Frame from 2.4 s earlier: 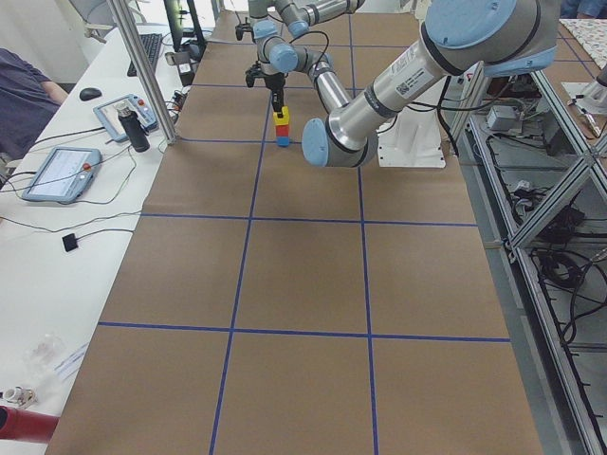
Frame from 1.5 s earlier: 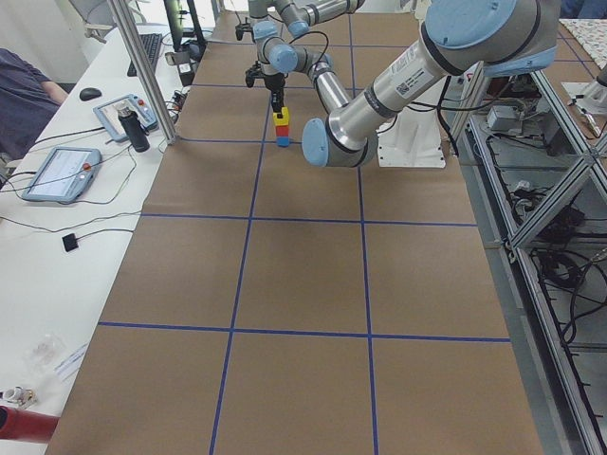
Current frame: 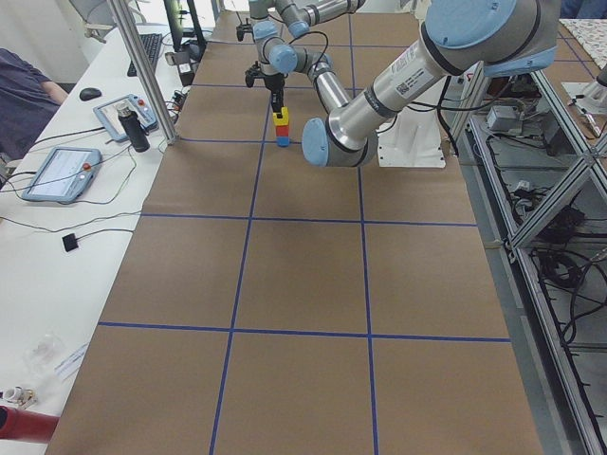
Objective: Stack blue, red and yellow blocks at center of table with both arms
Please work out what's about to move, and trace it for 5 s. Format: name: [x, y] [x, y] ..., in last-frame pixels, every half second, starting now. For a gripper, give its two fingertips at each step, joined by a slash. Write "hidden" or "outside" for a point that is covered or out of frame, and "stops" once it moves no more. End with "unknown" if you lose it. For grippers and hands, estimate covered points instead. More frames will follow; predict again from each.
robot's left gripper: [280, 119]/[281, 111] [280, 120]/[281, 112] [280, 119]/[281, 111] [279, 120]/[282, 107] [279, 113]/[282, 99] [271, 135]/[275, 119] [248, 205]/[257, 186] [246, 267]/[259, 243] [245, 306]/[257, 278] [244, 319]/[255, 288] [252, 325]/[260, 292]
robot's right gripper: [264, 73]/[265, 64] [264, 73]/[265, 64] [264, 73]/[265, 64] [264, 73]/[265, 64] [263, 71]/[264, 62] [260, 57]/[259, 48] [266, 38]/[265, 30] [271, 21]/[271, 14] [279, 16]/[279, 8] [285, 8]/[287, 1] [286, 8]/[288, 1]

